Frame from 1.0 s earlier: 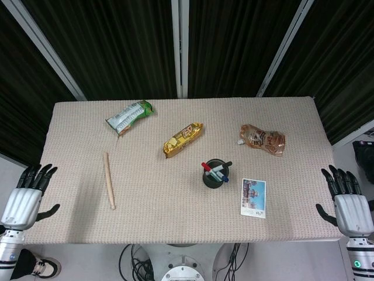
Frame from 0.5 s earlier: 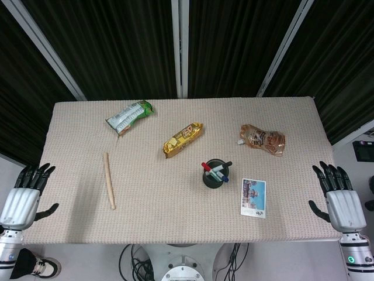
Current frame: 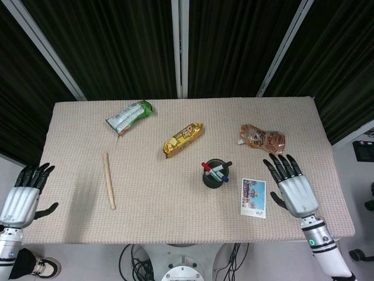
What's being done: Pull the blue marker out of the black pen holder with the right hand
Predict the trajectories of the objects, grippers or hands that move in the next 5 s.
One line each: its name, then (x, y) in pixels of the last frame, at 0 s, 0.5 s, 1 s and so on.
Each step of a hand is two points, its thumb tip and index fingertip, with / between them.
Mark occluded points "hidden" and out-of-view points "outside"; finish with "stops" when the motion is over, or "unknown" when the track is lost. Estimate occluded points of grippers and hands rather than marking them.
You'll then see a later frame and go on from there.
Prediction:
blue marker: (219, 174) (219, 174) (219, 174) (219, 174) (219, 174) (220, 174) (226, 170) (238, 163) (247, 161) (241, 165) (232, 175)
left robot hand: (57, 203)/(54, 166) (55, 204)/(51, 167) (54, 203)/(50, 166) (53, 203)/(49, 167) (52, 204)/(49, 167) (51, 205)/(48, 168) (52, 205)/(48, 168) (53, 205)/(50, 169) (53, 205)/(50, 169) (51, 206)/(47, 170) (50, 207)/(46, 170)
right robot hand: (271, 193)/(264, 160) (235, 188)/(227, 163) (230, 183)/(223, 164) (228, 183)/(222, 167) (226, 182)/(221, 170) (226, 180)/(222, 170) (233, 177)/(230, 167) (246, 172)/(245, 165) (252, 168)/(251, 163) (245, 173)/(244, 167) (240, 186)/(233, 159)

